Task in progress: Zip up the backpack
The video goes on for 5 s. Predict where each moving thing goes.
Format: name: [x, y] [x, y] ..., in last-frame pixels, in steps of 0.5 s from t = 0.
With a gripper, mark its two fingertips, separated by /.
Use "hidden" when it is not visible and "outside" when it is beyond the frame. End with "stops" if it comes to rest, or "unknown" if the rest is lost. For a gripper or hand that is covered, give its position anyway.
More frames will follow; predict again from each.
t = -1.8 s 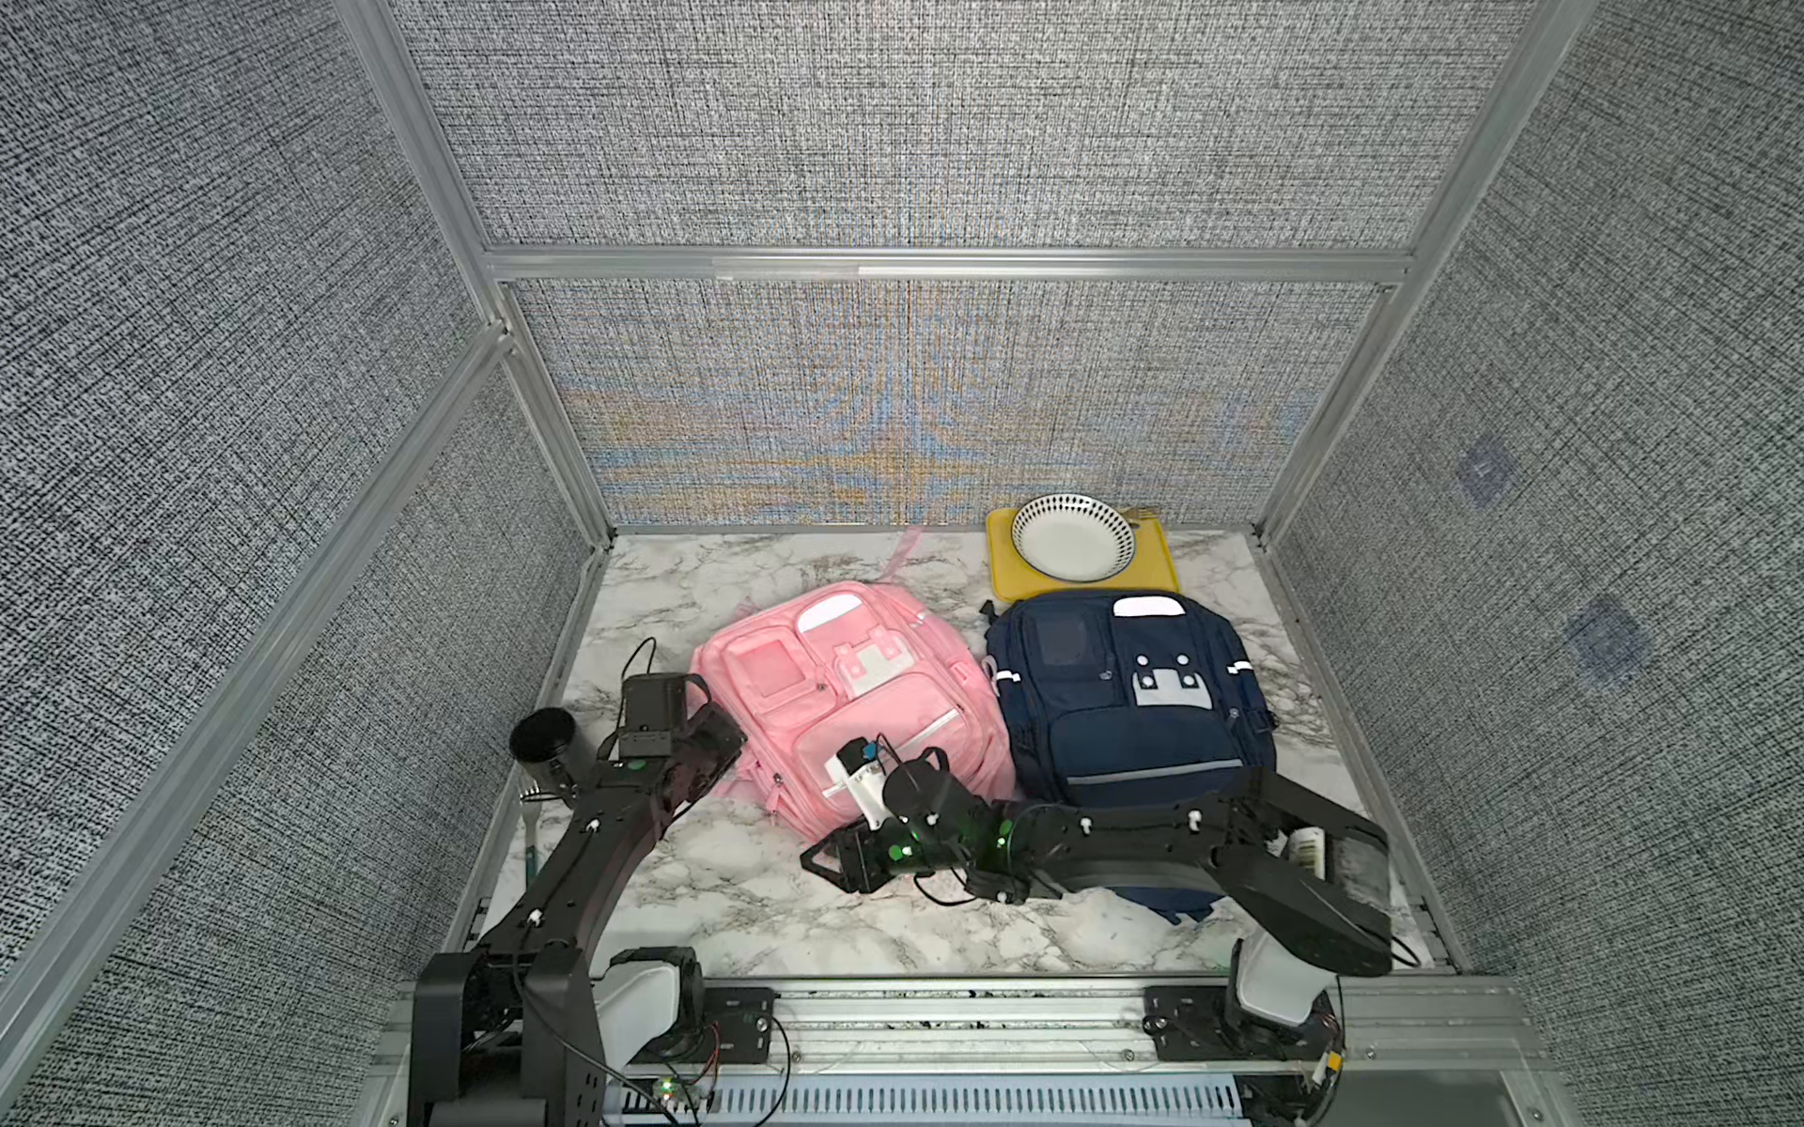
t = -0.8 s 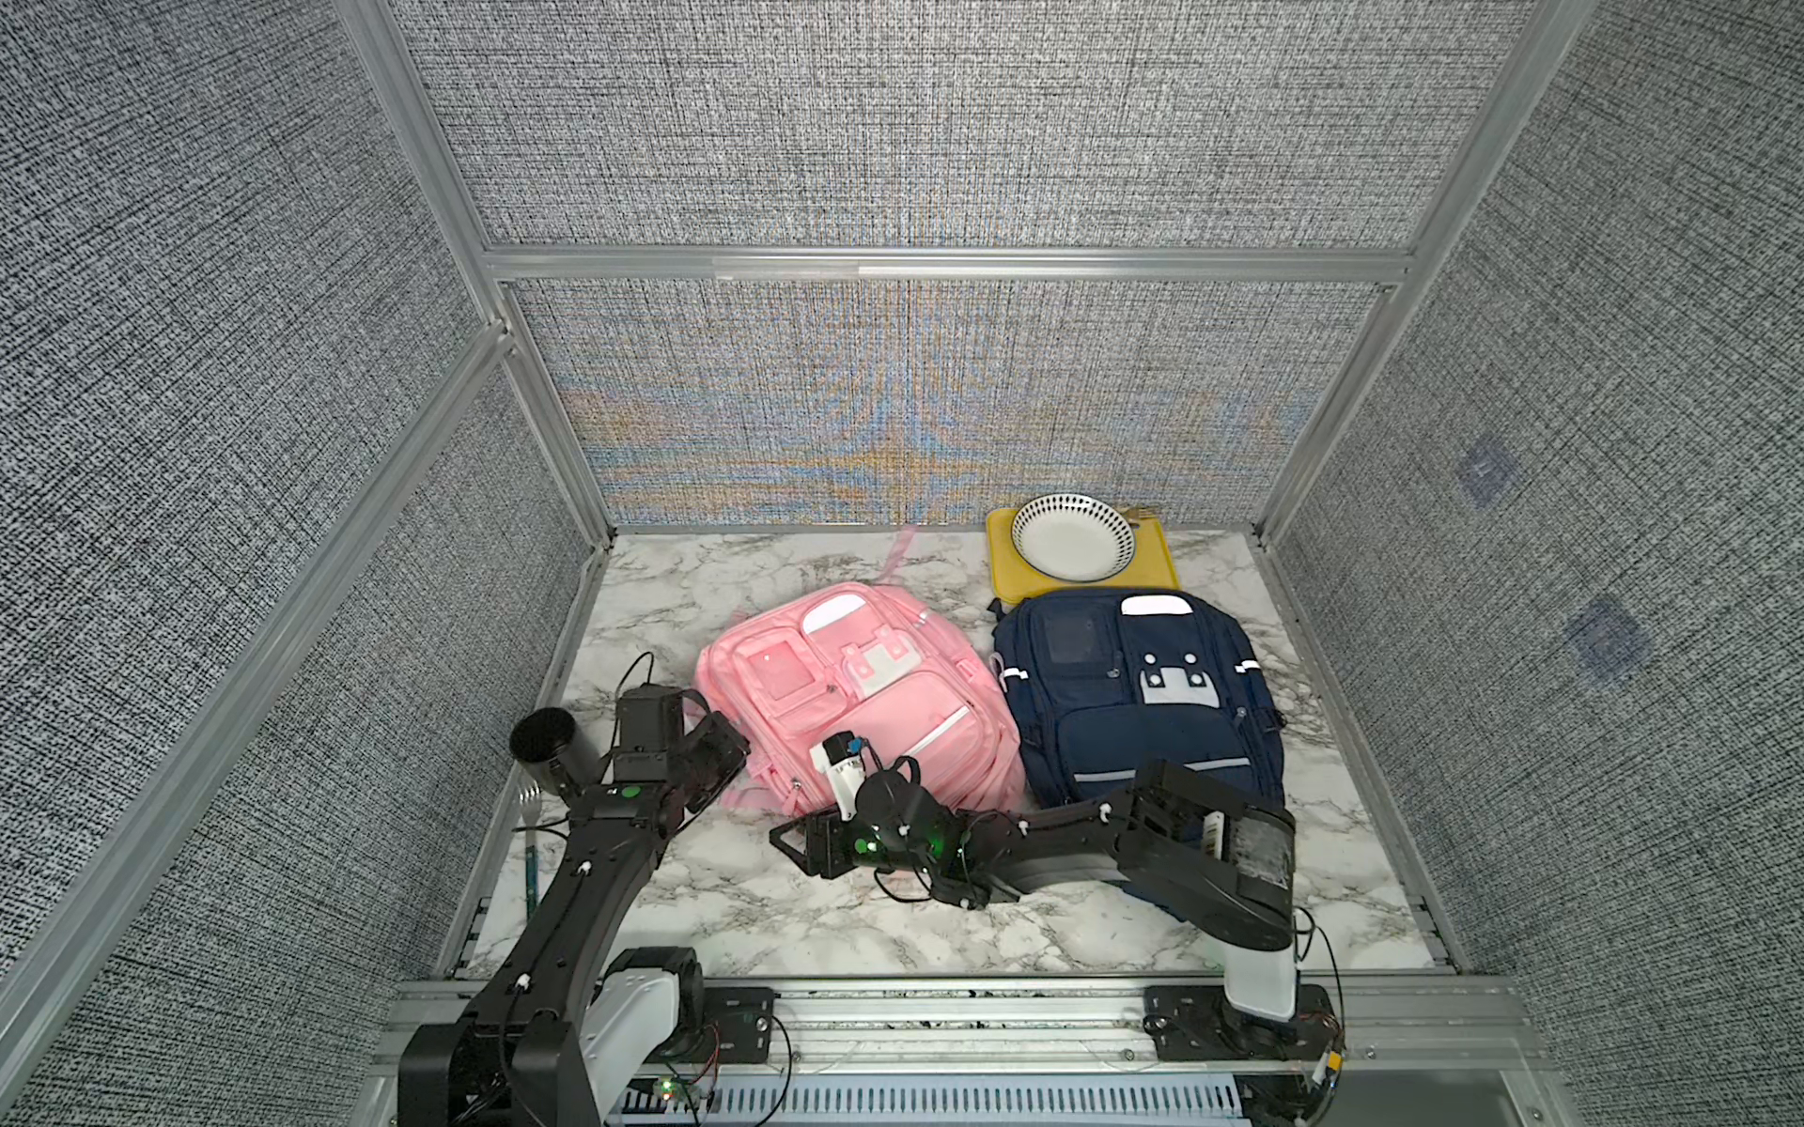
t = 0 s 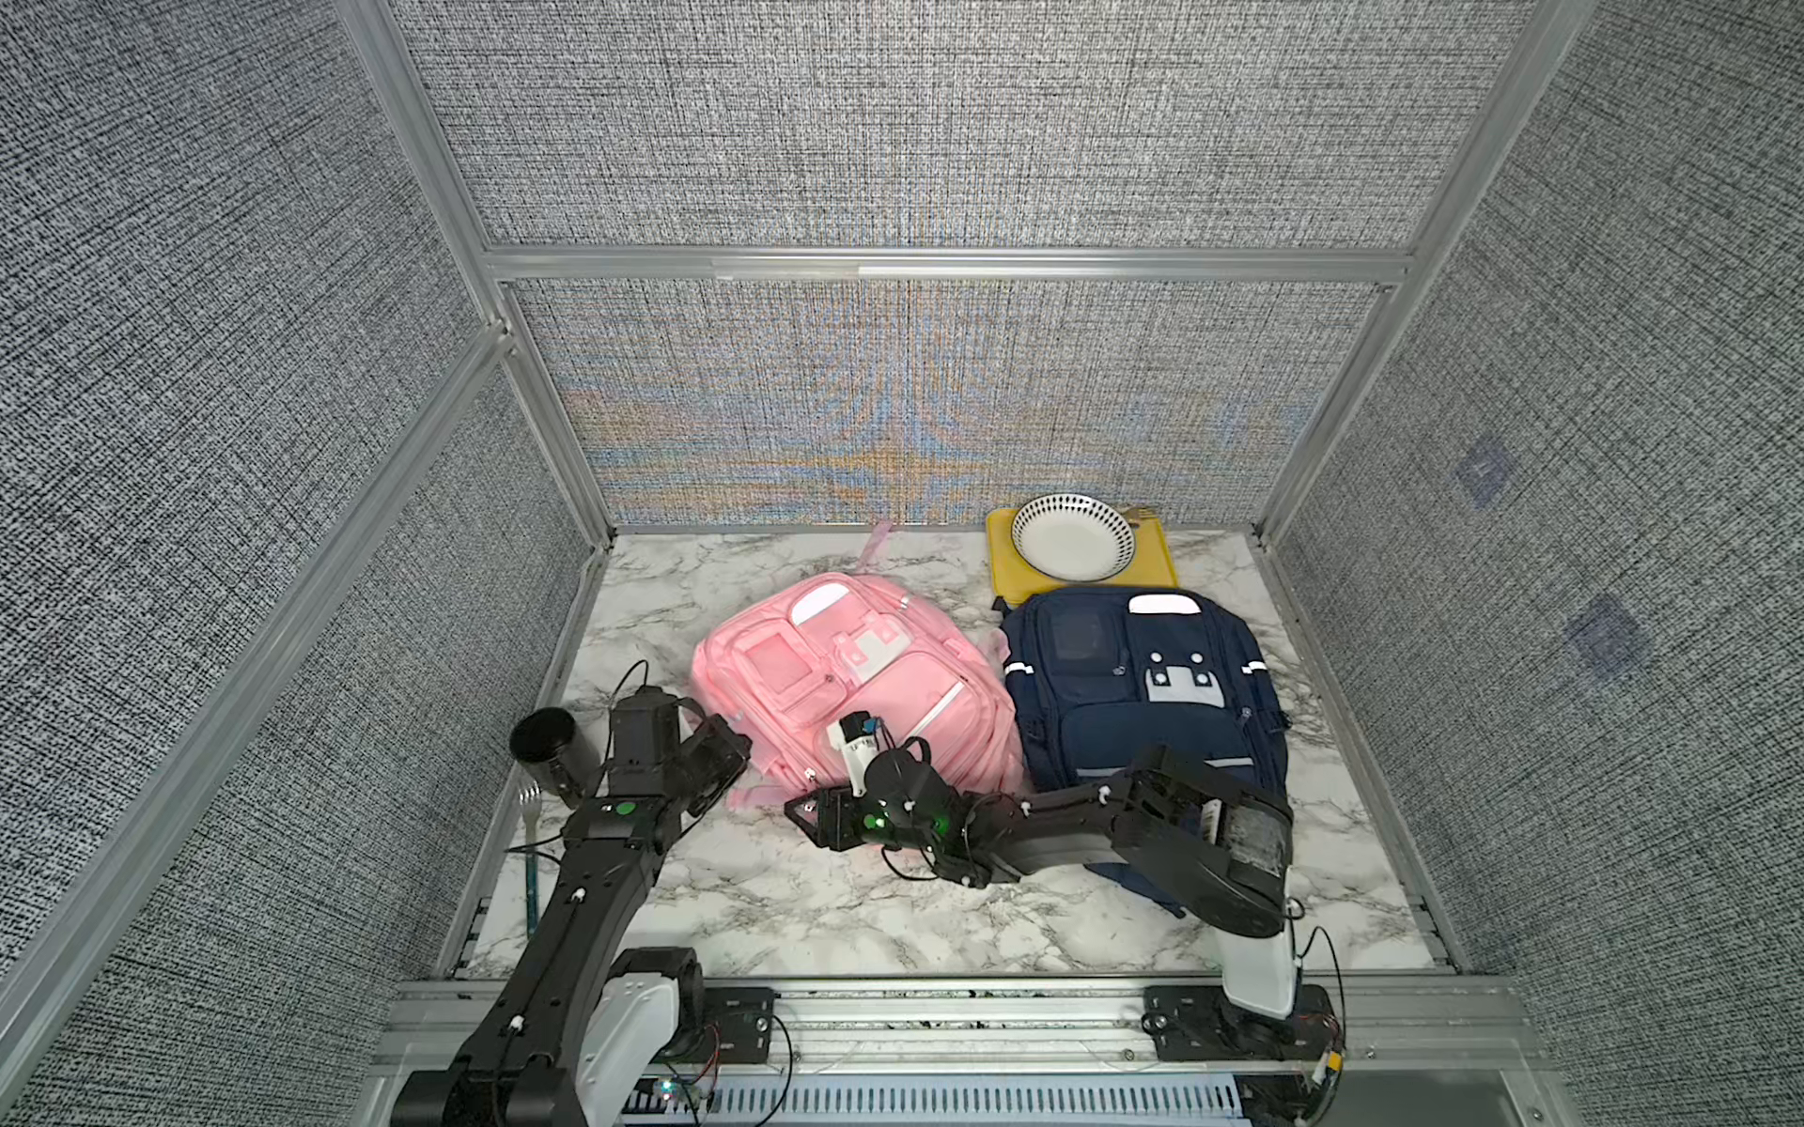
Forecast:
pink backpack: [857, 699] [855, 699] [854, 699] [854, 699] [854, 699] [851, 699] [843, 697] [835, 692] stops
robot's left gripper: [750, 741]/[750, 741] [750, 746]/[750, 746] [751, 749]/[751, 749] [747, 753]/[747, 753] [740, 751]/[740, 751] [727, 747]/[727, 747] [709, 738]/[709, 738] [706, 749]/[730, 725] [749, 784]/[778, 759] [781, 808]/[811, 784] [786, 799]/[812, 776]
robot's right gripper: [788, 804]/[813, 798] [800, 800]/[815, 796] [813, 794]/[815, 793] [806, 802]/[809, 801] [818, 822]/[821, 821] [840, 830]/[842, 828] [882, 828]/[885, 827] [874, 817]/[877, 815] [864, 811]/[866, 809] [852, 808]/[855, 806] [826, 812]/[829, 810]

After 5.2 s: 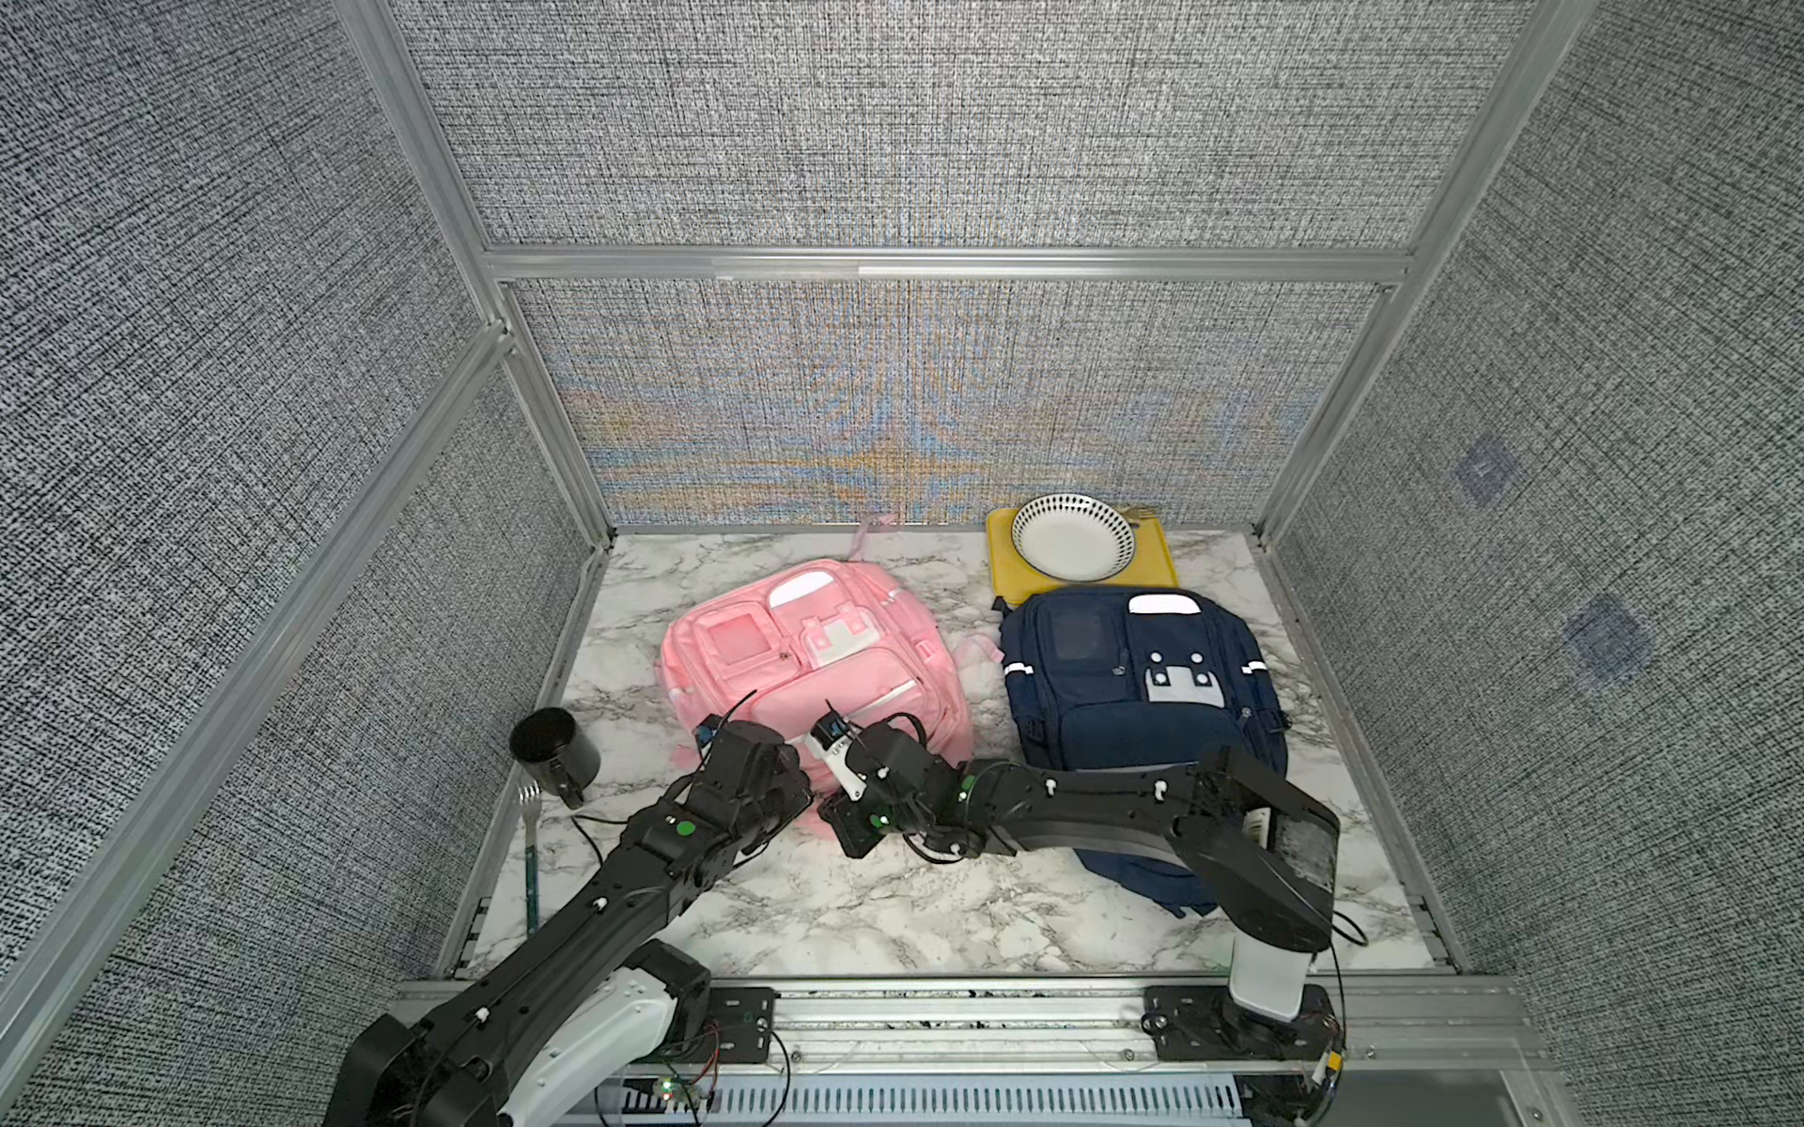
pink backpack: [817, 690] [815, 690] [815, 696] [822, 706] [817, 709] [804, 711] [786, 713] stops
robot's left gripper: [790, 793]/[806, 779] [781, 787]/[783, 784] [772, 794]/[774, 792] [764, 793]/[766, 791] [739, 785]/[742, 783] [708, 780]/[711, 777] [695, 776]/[697, 773] [687, 777]/[691, 773] [690, 775]/[711, 753] [775, 792]/[800, 773] [810, 801]/[839, 777]
robot's right gripper: [819, 812]/[821, 810] [821, 823]/[824, 821] [837, 827]/[840, 825] [864, 819]/[866, 817] [880, 809]/[883, 807] [865, 799]/[867, 797] stops

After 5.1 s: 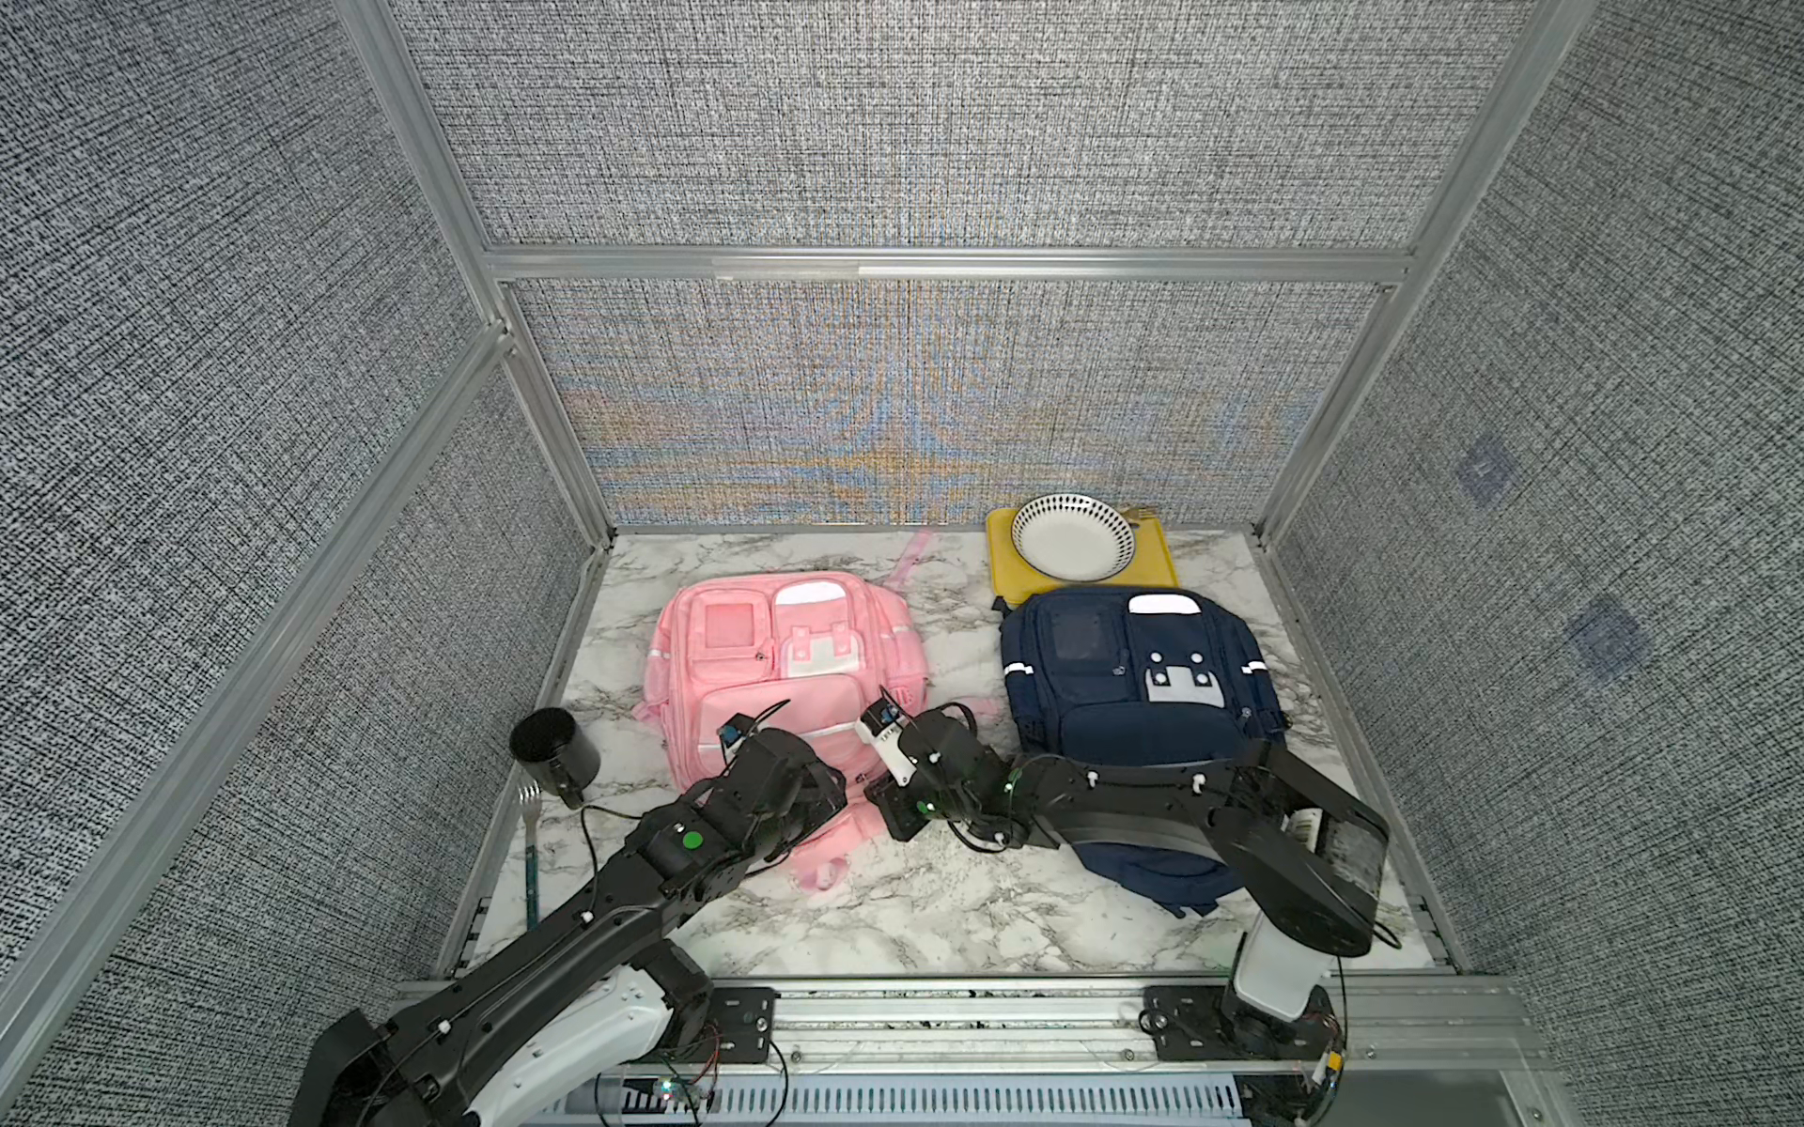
robot's left gripper: [812, 802]/[842, 778] [812, 817]/[843, 788] [787, 810]/[820, 776] [775, 820]/[806, 787] [776, 804]/[776, 803] [768, 801]/[770, 798] [757, 804]/[759, 802] [759, 803]/[760, 801] [758, 809]/[760, 807] [762, 808]/[763, 806] [789, 780]/[790, 779]
robot's right gripper: [868, 790]/[870, 788] [871, 786]/[873, 784] [860, 800]/[862, 798] [836, 806]/[839, 804] [832, 816]/[834, 814] [841, 817]/[843, 815] [873, 800]/[875, 798] [893, 779]/[895, 777] [912, 750]/[914, 748] [898, 719]/[900, 717] [881, 673]/[883, 672]

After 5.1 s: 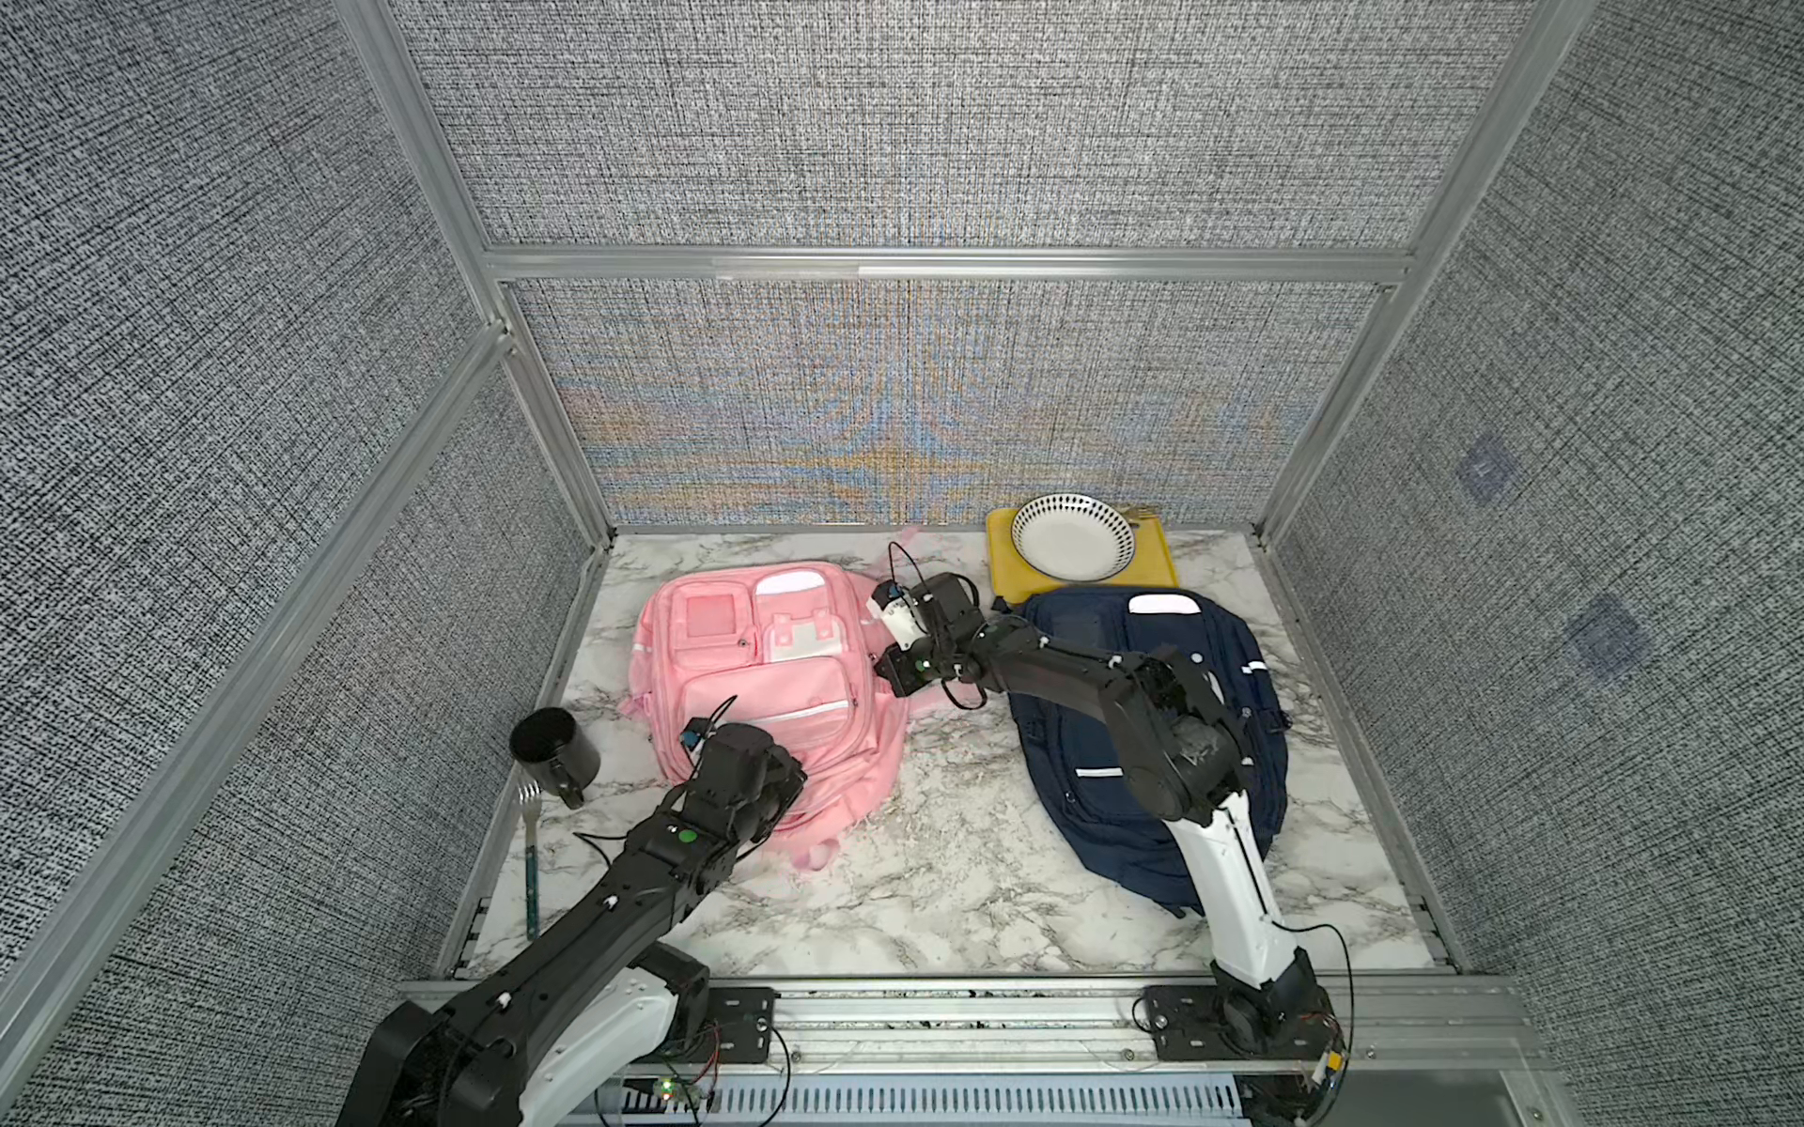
pink backpack: [772, 696] [788, 686] [800, 682] [800, 682] [800, 682] [805, 678] [800, 671] [790, 663] stops
robot's left gripper: [797, 770]/[798, 768] [831, 742]/[833, 740] [784, 766]/[811, 744] [656, 747]/[694, 711] [635, 747]/[663, 713] [658, 722]/[680, 690] [693, 692]/[694, 691] [694, 700]/[694, 700] [707, 722]/[707, 722] [724, 748]/[724, 748] [739, 744]/[739, 744]
robot's right gripper: [880, 663]/[882, 662] [894, 636]/[896, 635] [906, 636]/[931, 626] [897, 745]/[923, 732] [886, 764]/[912, 753] [884, 763]/[910, 753] [889, 756]/[915, 749] [900, 713]/[926, 708] [897, 661]/[924, 657] [931, 652]/[968, 645] [875, 801]/[911, 783]

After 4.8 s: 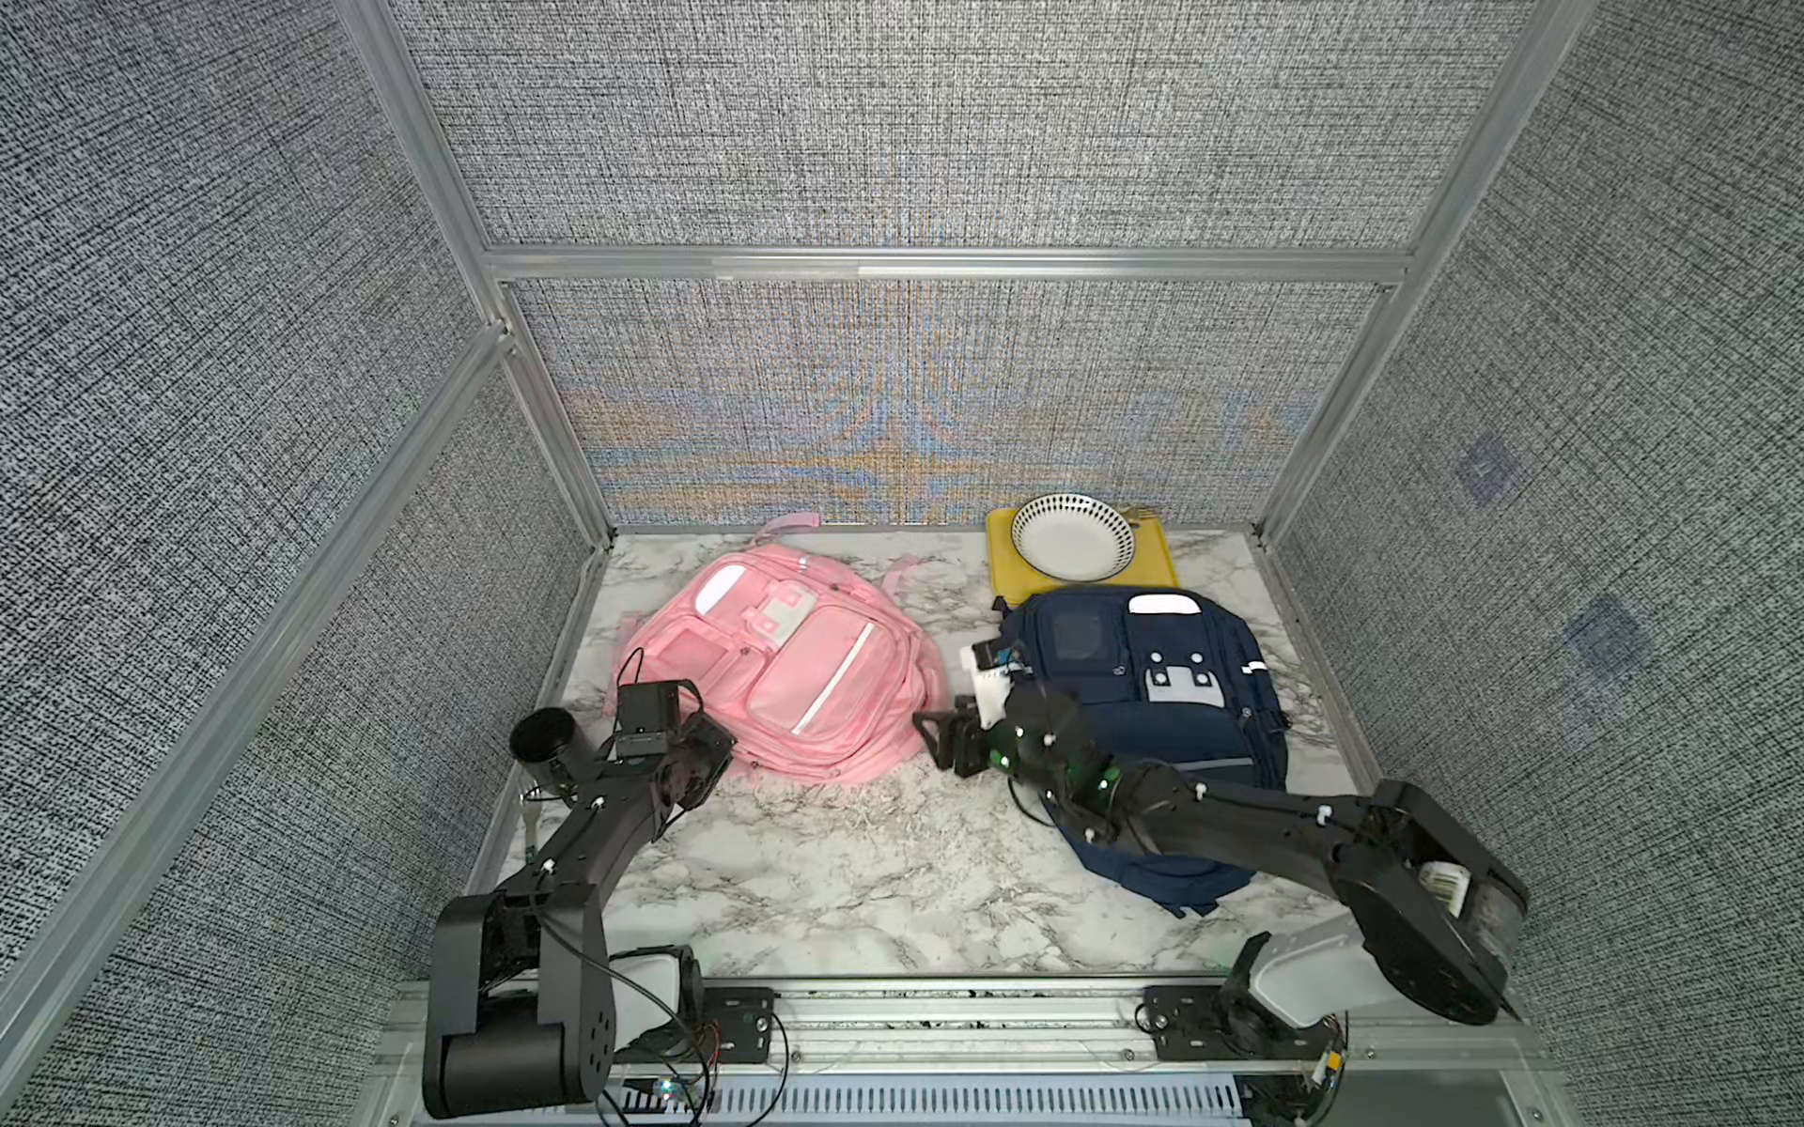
robot's right gripper: [915, 715]/[954, 700] [797, 820]/[829, 803] [749, 802]/[777, 791] [769, 761]/[794, 755] [818, 782]/[844, 776] [813, 793]/[841, 785] [804, 795]/[833, 785] [795, 801]/[830, 789] [788, 794]/[828, 782] [785, 771]/[818, 763] [811, 761]/[819, 759]

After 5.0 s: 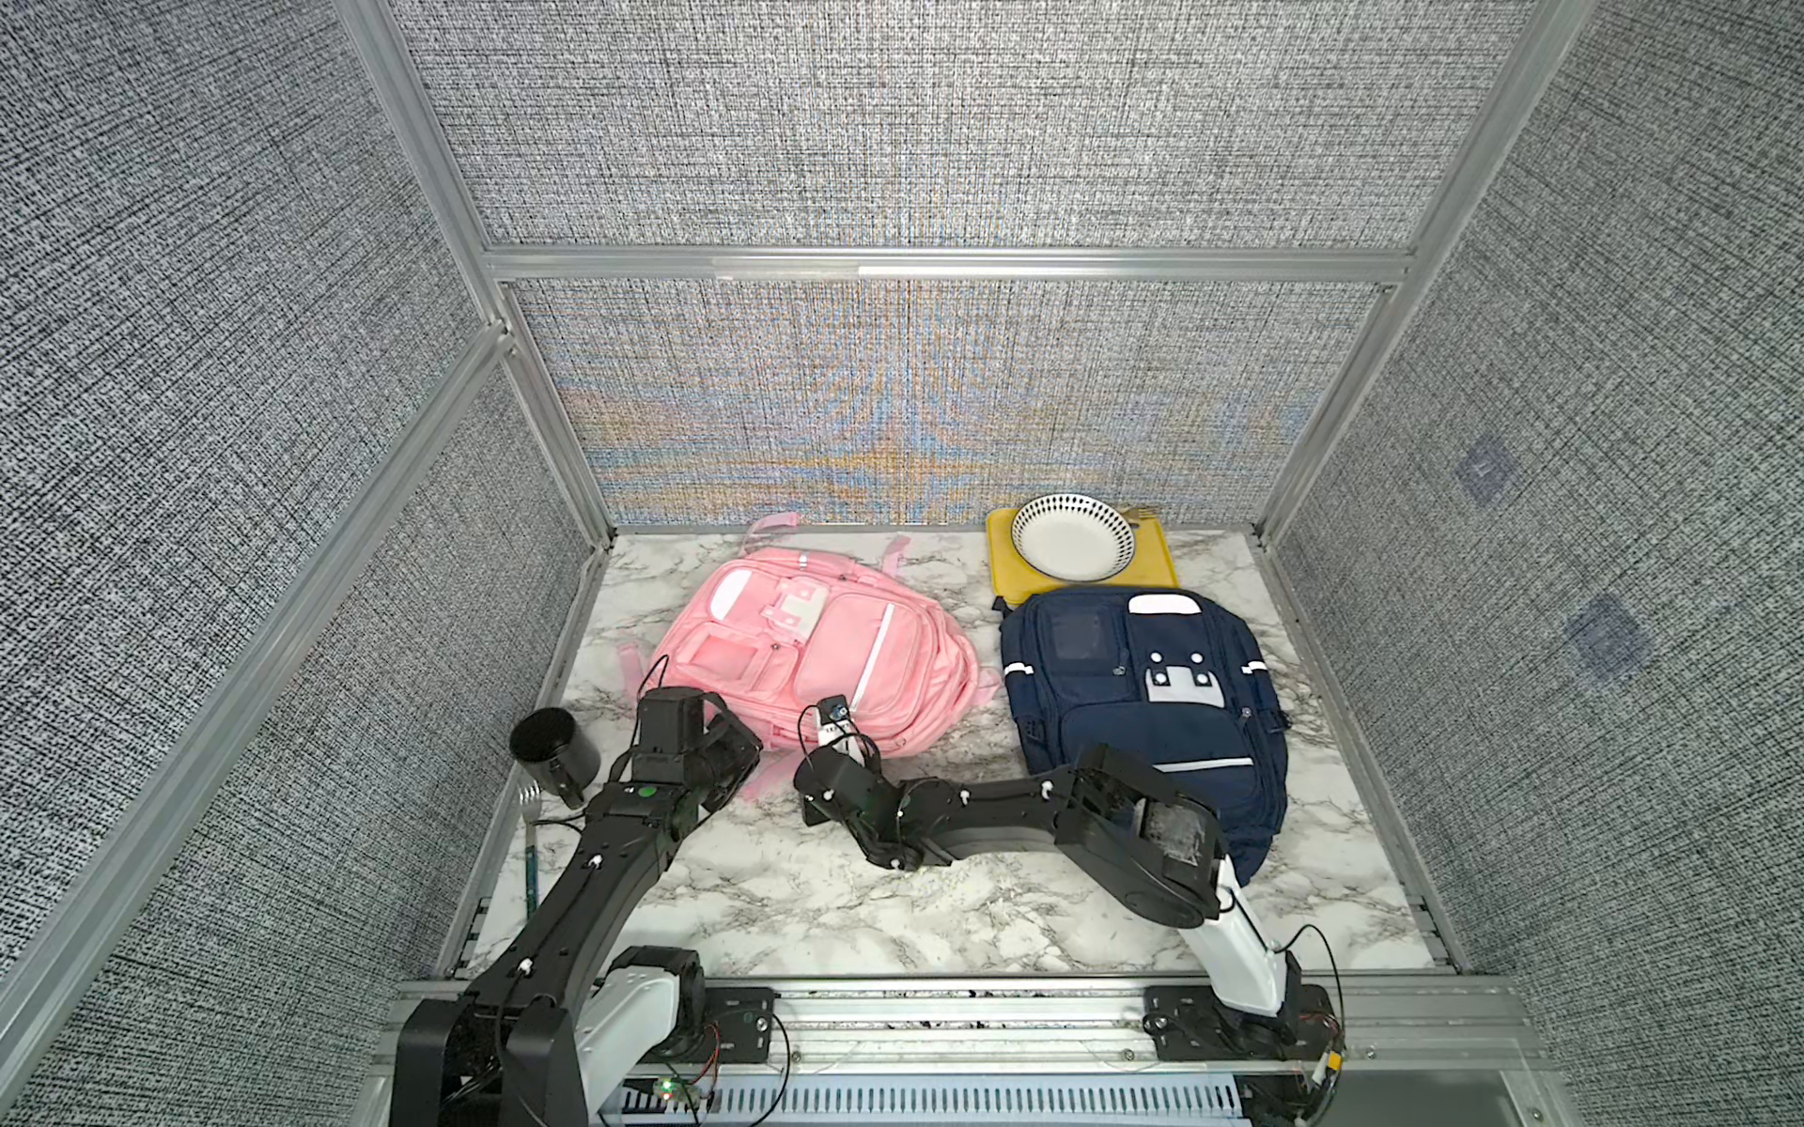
robot's right gripper: [811, 761]/[819, 759] [812, 775]/[815, 774] [836, 791]/[838, 790] [834, 798]/[836, 797] [840, 811]/[841, 809] [823, 823]/[853, 800] [820, 819]/[860, 809] [827, 793]/[862, 790] [853, 783]/[859, 783] [854, 795]/[857, 794] [847, 807]/[850, 806]

